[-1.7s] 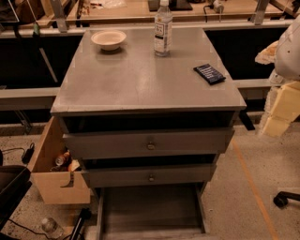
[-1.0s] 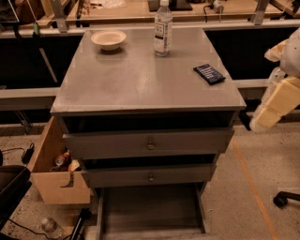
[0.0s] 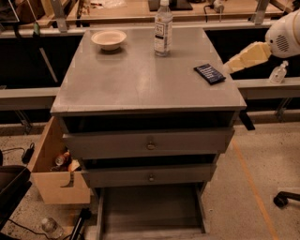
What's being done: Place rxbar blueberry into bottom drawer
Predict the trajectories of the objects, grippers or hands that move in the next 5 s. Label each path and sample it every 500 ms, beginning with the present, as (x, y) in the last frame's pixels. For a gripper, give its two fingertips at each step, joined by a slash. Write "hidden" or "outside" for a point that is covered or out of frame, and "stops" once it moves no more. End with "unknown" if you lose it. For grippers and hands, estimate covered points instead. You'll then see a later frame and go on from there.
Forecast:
white robot gripper with yellow fingers: (225, 69)/(233, 60) (219, 70)/(229, 62) (214, 71)/(225, 63) (210, 72)/(223, 65) (210, 74)/(224, 66) (215, 75)/(229, 66) (214, 75)/(227, 66) (210, 75)/(223, 67) (205, 75)/(218, 67) (201, 75)/(214, 68) (198, 77)/(212, 69)

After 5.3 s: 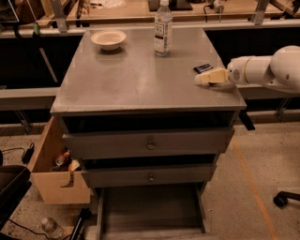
white robot gripper with yellow fingers: (197, 79)/(211, 70) (195, 81)/(210, 71) (195, 80)/(210, 71) (196, 78)/(210, 71) (196, 77)/(210, 70) (197, 77)/(210, 70) (197, 77)/(210, 69) (197, 76)/(210, 68) (198, 75)/(210, 67) (202, 72)/(210, 65) (202, 72)/(210, 65)

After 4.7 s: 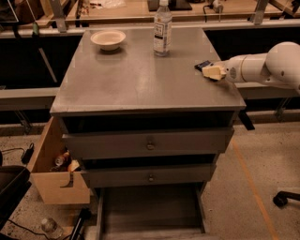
dark blue rxbar blueberry packet: (210, 71) (209, 71) (208, 71) (208, 71) (208, 71) (209, 68) (222, 53) (240, 45) (261, 59) (283, 73) (288, 93)
white robot gripper with yellow fingers: (203, 71)/(210, 65) (202, 72)/(210, 65) (201, 72)/(210, 65) (202, 72)/(210, 65) (202, 72)/(210, 65) (203, 70)/(211, 63) (216, 56)/(224, 48) (234, 50)/(243, 40) (259, 65)/(268, 54) (283, 79)/(292, 68) (289, 100)/(296, 88)

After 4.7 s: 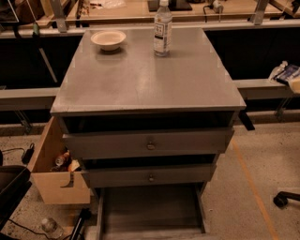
dark blue rxbar blueberry packet: (290, 77) (287, 101) (284, 124) (278, 144) (248, 170) (226, 195) (214, 209) (208, 207) (194, 205) (184, 204) (173, 203)
white robot gripper with yellow fingers: (291, 84)/(298, 73) (288, 108)/(295, 96) (285, 131)/(289, 118) (279, 151)/(281, 138) (247, 176)/(250, 162) (225, 201)/(227, 186) (210, 216)/(213, 201) (204, 214)/(207, 200) (191, 210)/(194, 197) (181, 208)/(184, 196) (171, 207)/(173, 195)

